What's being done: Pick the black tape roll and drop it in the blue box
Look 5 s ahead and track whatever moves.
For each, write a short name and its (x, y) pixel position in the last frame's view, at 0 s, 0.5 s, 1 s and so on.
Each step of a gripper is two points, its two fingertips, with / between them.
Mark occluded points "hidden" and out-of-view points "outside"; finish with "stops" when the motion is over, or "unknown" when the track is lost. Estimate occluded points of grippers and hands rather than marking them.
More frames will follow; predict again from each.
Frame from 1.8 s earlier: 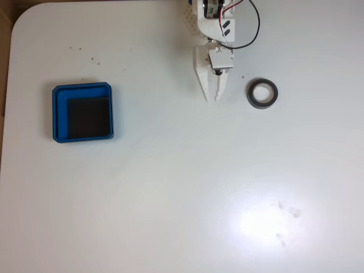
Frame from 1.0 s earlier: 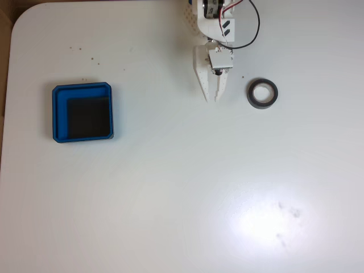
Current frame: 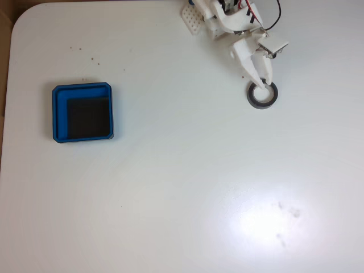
black tape roll: (262, 93) (262, 93) (262, 93) (262, 93) (262, 93) (262, 93) (251, 94) (241, 95) (211, 98) (122, 105) (95, 91)
white gripper: (264, 88)/(270, 85) (257, 85)/(262, 81) (254, 84)/(260, 77) (260, 80)/(266, 73) (263, 89)/(270, 80) (264, 92)/(270, 83) (255, 92)/(261, 83) (246, 91)/(251, 83) (218, 93)/(224, 88) (129, 99)/(138, 104) (103, 93)/(111, 100)

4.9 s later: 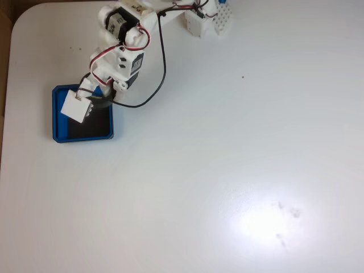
black tape roll: (97, 90) (88, 93) (79, 96) (79, 100) (77, 104) (83, 111) (88, 117) stops
white gripper: (105, 93)/(113, 99) (95, 96)/(104, 102) (86, 99)/(94, 105) (86, 102)/(94, 109) (84, 106)/(92, 113) (83, 106)/(92, 117) (82, 105)/(93, 119) (80, 96)/(91, 109) (76, 80)/(88, 93) (77, 68)/(90, 80) (98, 69)/(110, 80)

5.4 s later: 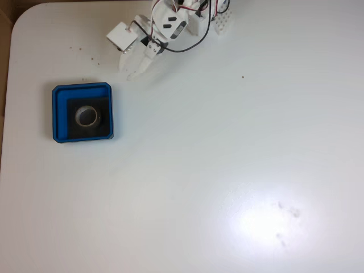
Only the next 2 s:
white gripper: (120, 70)/(130, 80) (148, 84)/(160, 91) (181, 97)/(195, 101) (205, 102)/(218, 103) (207, 102)/(217, 102)

